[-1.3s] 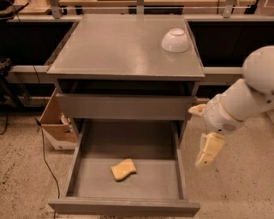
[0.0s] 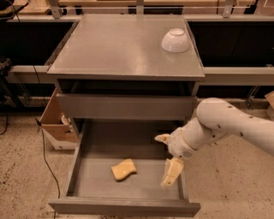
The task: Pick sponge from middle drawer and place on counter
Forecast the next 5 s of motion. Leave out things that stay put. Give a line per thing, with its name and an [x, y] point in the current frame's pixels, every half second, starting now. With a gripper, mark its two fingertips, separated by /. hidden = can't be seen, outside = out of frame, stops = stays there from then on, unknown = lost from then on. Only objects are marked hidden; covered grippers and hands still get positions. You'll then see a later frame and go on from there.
yellow sponge: [124, 169] [124, 169] [124, 169] [124, 169] [124, 169] [123, 169] [121, 169] [119, 163] [127, 154] [142, 143] [149, 138]
robot gripper with yellow fingers: [155, 138]/[162, 187] [144, 142]/[149, 186] [135, 143]/[139, 183] [129, 145]/[134, 181] [126, 148]/[131, 184] [123, 154]/[127, 181] [120, 160]/[122, 176] [120, 154]/[120, 169] [128, 143]/[127, 161] [143, 132]/[142, 151] [150, 127]/[149, 146]

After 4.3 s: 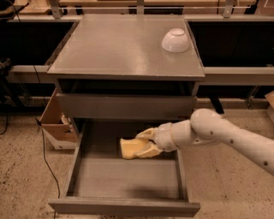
yellow sponge: [134, 148] [149, 138] [141, 133] [127, 120] [107, 97] [87, 73] [86, 71] [89, 62] [98, 51] [106, 48] [113, 48]
robot gripper with yellow fingers: [136, 137]/[134, 155] [151, 127]/[150, 146] [142, 121]/[142, 141] [128, 106]/[128, 128] [108, 82]/[110, 105] [88, 58]/[91, 83] [87, 56]/[90, 81] [89, 47]/[93, 71] [97, 37]/[101, 60] [105, 34]/[109, 57] [112, 36]/[116, 57]

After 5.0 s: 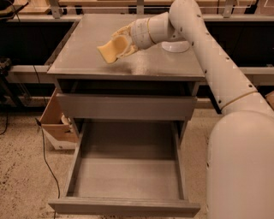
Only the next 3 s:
yellow sponge: [113, 48] [118, 50] [122, 52] [126, 55] stops
robot gripper with yellow fingers: [112, 36]/[116, 57] [117, 37]/[121, 59] [120, 31]/[126, 63] [122, 22]/[130, 70] [130, 14]/[137, 63] [140, 7]/[145, 50] [150, 0]/[153, 36]

